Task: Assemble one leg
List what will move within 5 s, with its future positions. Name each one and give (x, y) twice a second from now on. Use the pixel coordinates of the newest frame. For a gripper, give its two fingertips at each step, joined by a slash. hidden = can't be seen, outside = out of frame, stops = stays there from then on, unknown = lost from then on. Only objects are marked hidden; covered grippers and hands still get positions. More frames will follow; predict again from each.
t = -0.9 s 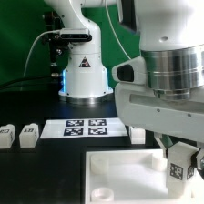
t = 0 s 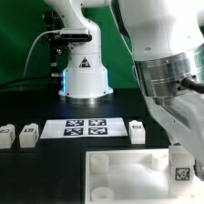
robot gripper: (175, 154)/(198, 171) (163, 157)/(202, 164) (161, 159)/(202, 160) (170, 158)/(197, 162) (174, 157)/(193, 167) (175, 157)/(192, 170) (167, 156)/(200, 167) (160, 159)/(202, 159) (167, 158)/(199, 160) (172, 159)/(192, 167) (174, 160)/(183, 173)

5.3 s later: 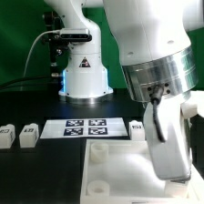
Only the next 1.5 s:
white table leg with tags: (177, 171) (164, 172) stops
white square tabletop: (135, 173) (123, 178) stops
robot gripper: (175, 161)/(178, 175) (166, 159)/(174, 179) (167, 151)/(180, 172) (169, 144)/(187, 164)

